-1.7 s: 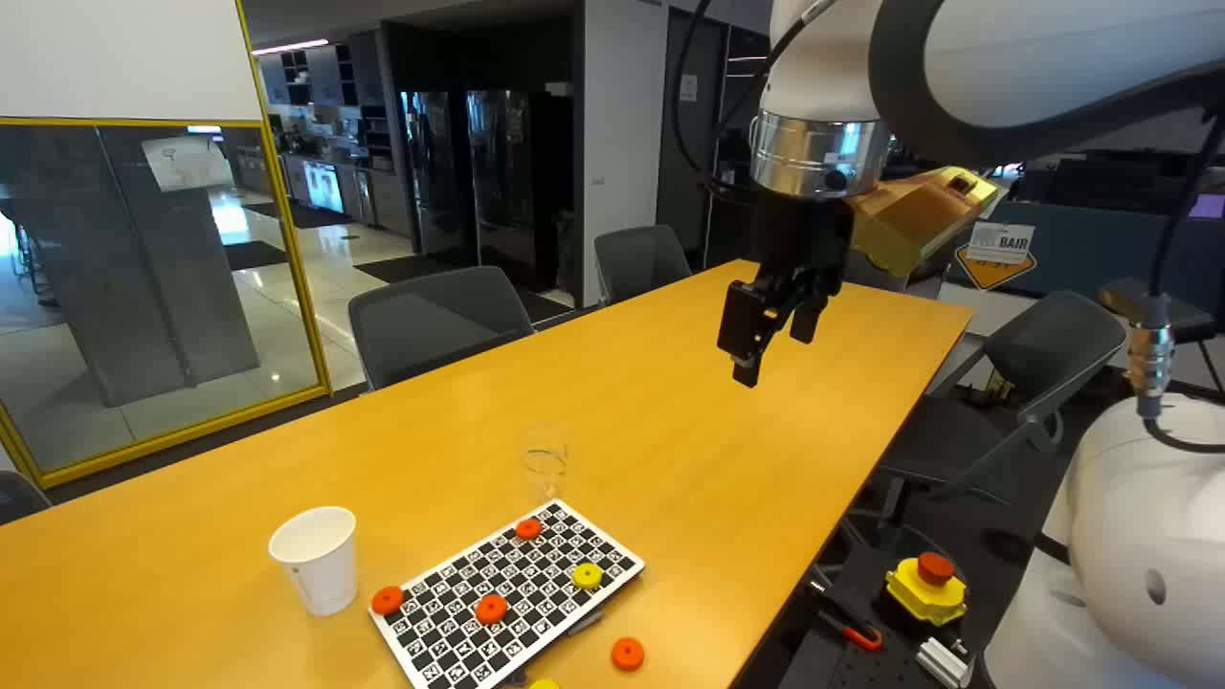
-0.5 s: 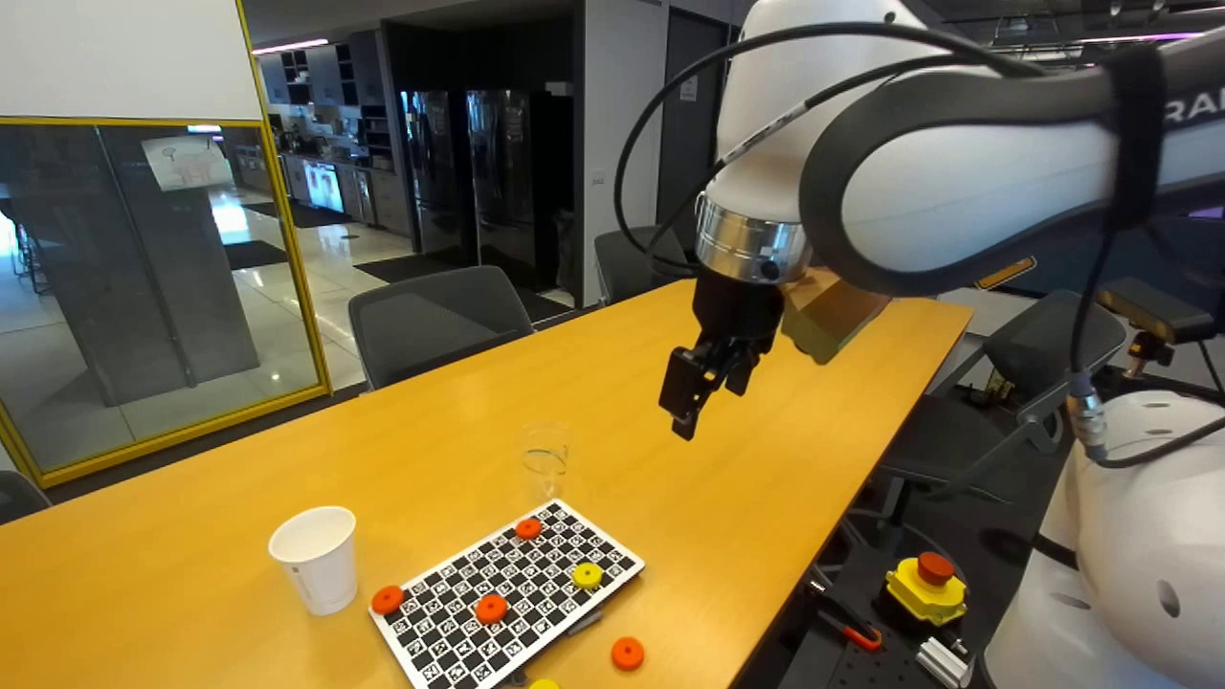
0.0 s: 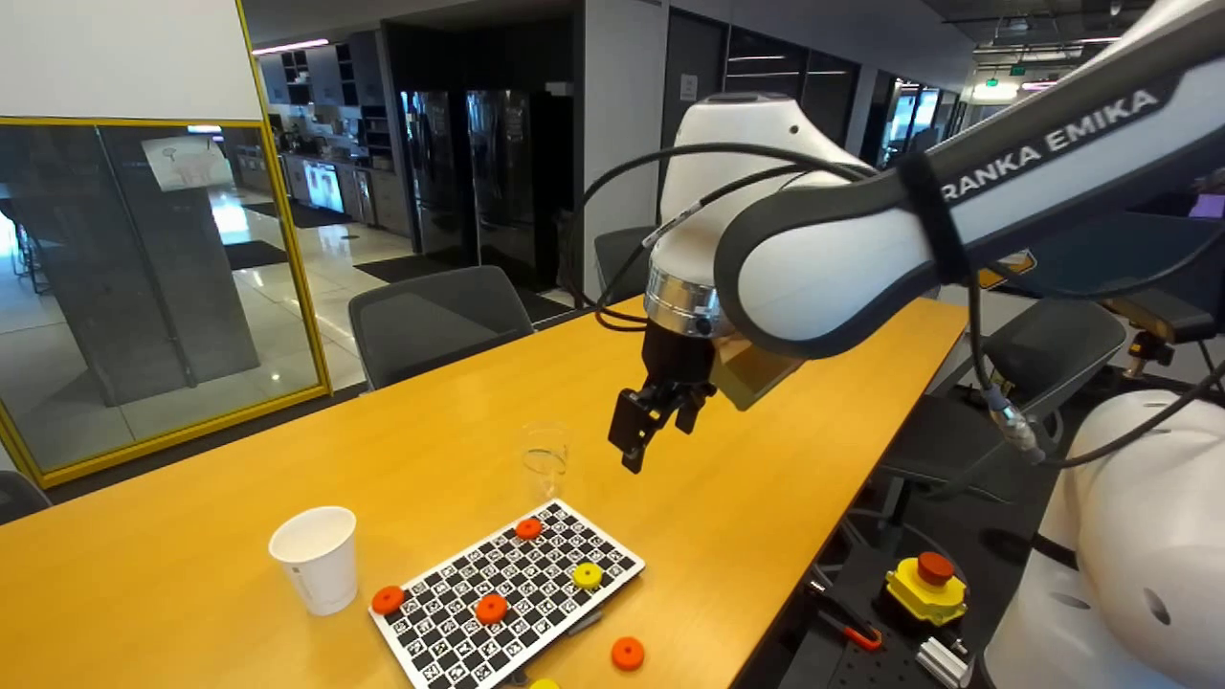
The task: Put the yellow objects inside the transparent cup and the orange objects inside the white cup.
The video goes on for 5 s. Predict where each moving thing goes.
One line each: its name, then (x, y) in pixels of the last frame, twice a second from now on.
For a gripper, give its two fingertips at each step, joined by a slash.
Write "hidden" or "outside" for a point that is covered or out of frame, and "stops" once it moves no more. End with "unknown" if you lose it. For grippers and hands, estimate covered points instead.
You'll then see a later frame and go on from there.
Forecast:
yellow disc: (588, 574) (588, 574) (588, 574) (588, 574) (588, 574) (588, 574) (588, 574) (586, 573) (576, 533) (563, 472) (556, 429)
gripper: (681, 430)/(633, 466) (644, 496)/(596, 528) (618, 534)/(569, 568) (609, 550)/(558, 585) (608, 559)/(555, 591) (614, 557)/(560, 587) (610, 563)/(563, 588) (596, 567)/(572, 579) (587, 555)/(563, 567) (573, 468)/(549, 476) (565, 406)/(542, 412)

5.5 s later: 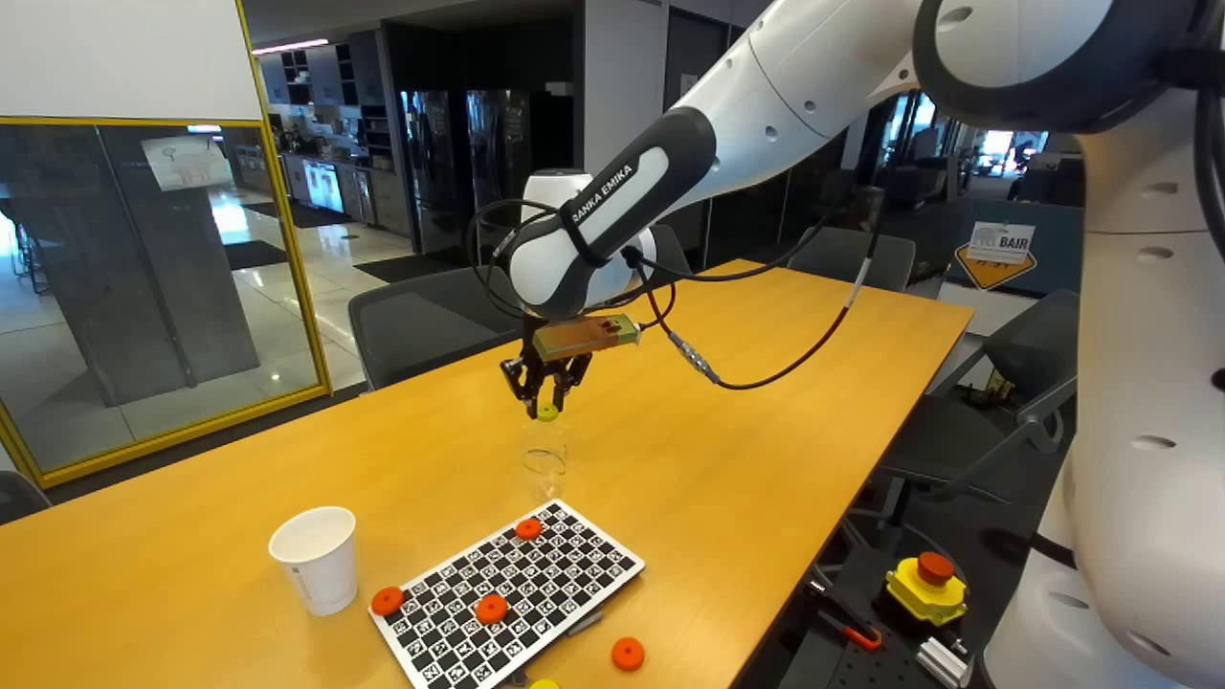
yellow disc: (547, 411) (548, 446) (549, 481) stops
orange disc: (528, 528) (528, 528) (528, 528) (528, 528) (528, 528) (528, 528) (528, 528) (528, 528) (525, 528) (519, 528) (491, 511)
gripper: (557, 408)/(534, 414) (560, 415)/(533, 423) (566, 411)/(517, 426) (551, 438)/(498, 458) (546, 481)/(486, 501) (556, 500)/(496, 511) (559, 511)/(500, 521) (556, 517)/(498, 525) (550, 521)/(505, 528) (542, 527)/(515, 531) (510, 508)/(483, 515)

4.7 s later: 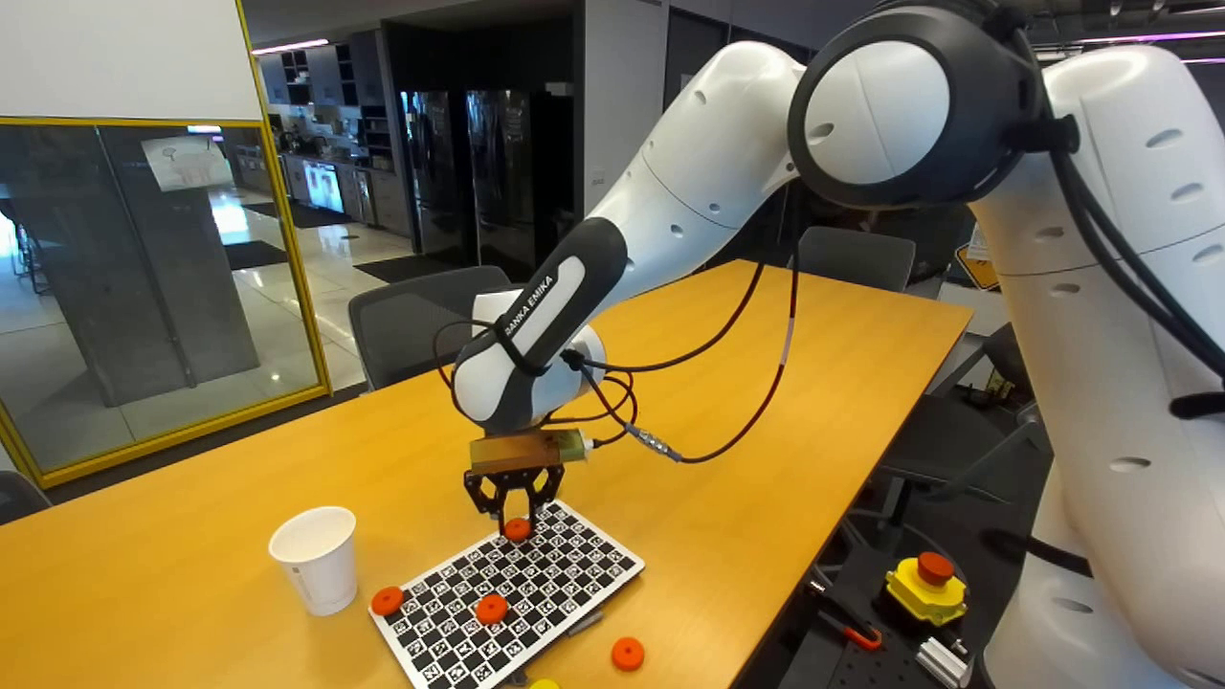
orange disc: (517, 528) (467, 497) (410, 482) (376, 496) (342, 510) (327, 544) hidden hidden hidden hidden hidden
gripper: (532, 525)/(506, 529) (484, 491)/(456, 500) (424, 476)/(396, 489) (364, 491)/(335, 509) (337, 504)/(308, 523) (338, 502)/(295, 530) (343, 491)/(280, 532) (363, 508)/(296, 554) (414, 537)/(352, 585) (437, 551)/(379, 600) (426, 561)/(367, 609)

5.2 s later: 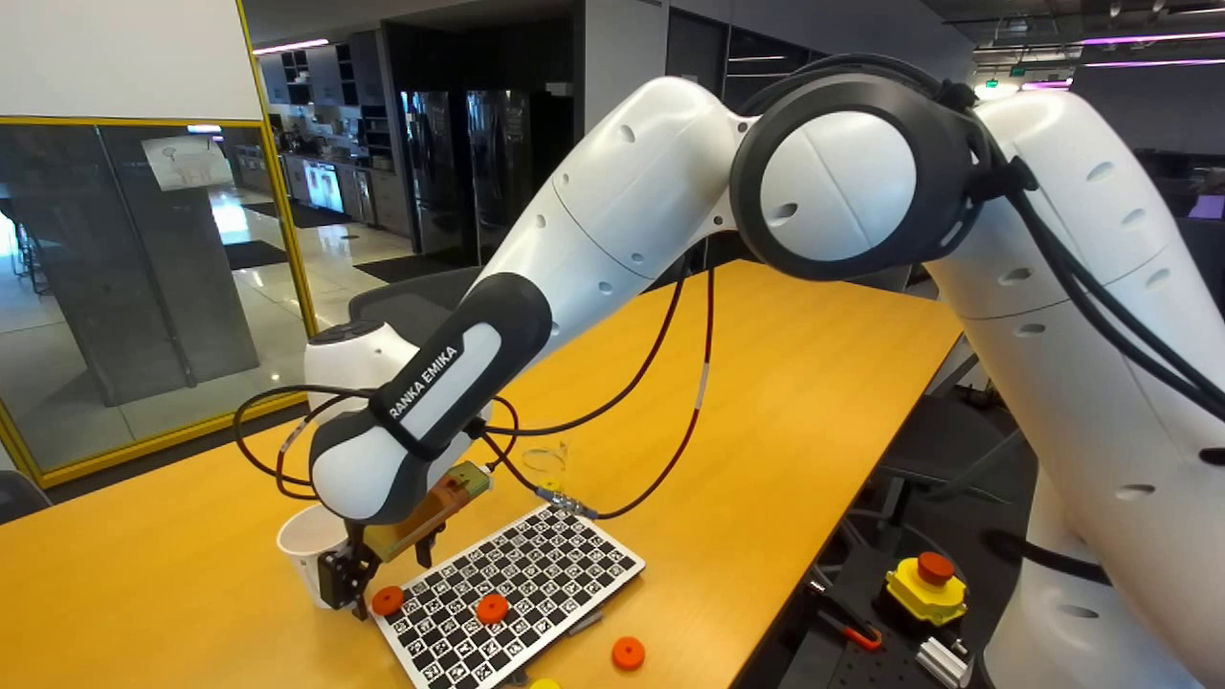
orange disc: (387, 599) (387, 599) (387, 599) (396, 592) (403, 548) (386, 517) (360, 503) (339, 503) hidden hidden hidden
gripper: (424, 564)/(365, 612) (423, 570)/(364, 618) (416, 580)/(374, 614) (410, 581)/(383, 602) (425, 540)/(397, 558) (402, 501)/(372, 519) (377, 495)/(347, 513) (352, 499)/(322, 518) (348, 501)/(300, 532) (367, 486)/(300, 527) (435, 511)/(369, 552)

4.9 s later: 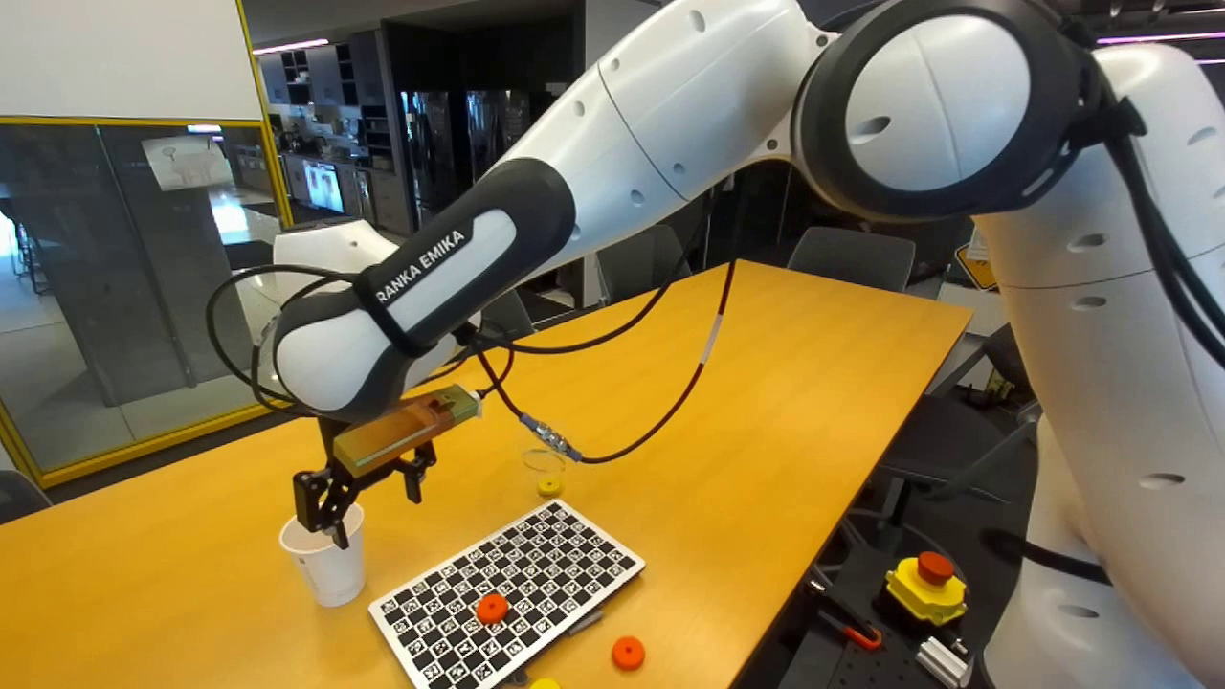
orange disc: (490, 609) (490, 609) (490, 609) (490, 609) (490, 609) (490, 609) (492, 608) (474, 583) (432, 531) (381, 512) (344, 514)
gripper: (414, 500)/(347, 542) (478, 544)/(415, 584) (512, 561)/(449, 594) (528, 582)/(464, 615) (528, 590)/(463, 623) (527, 586)/(461, 618) (517, 597)/(475, 618) (505, 593)/(475, 607) (456, 527)/(426, 540) (397, 504)/(366, 519) (358, 508)/(327, 525)

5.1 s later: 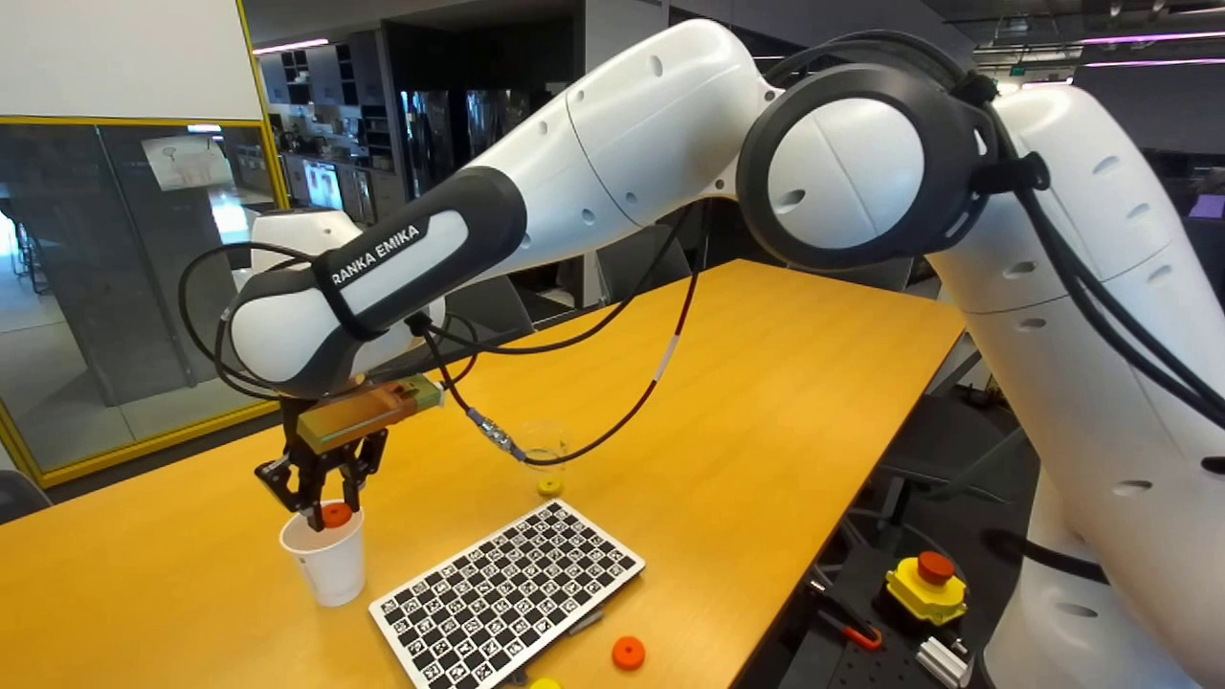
gripper: (352, 508)/(321, 525) (349, 502)/(301, 527) (362, 493)/(293, 530) (412, 507)/(344, 548) (484, 551)/(416, 593) (554, 588)/(491, 632) (574, 616)/(509, 663) (574, 628)/(508, 673) (574, 640)/(509, 686) (571, 661)/outside (570, 667)/outside

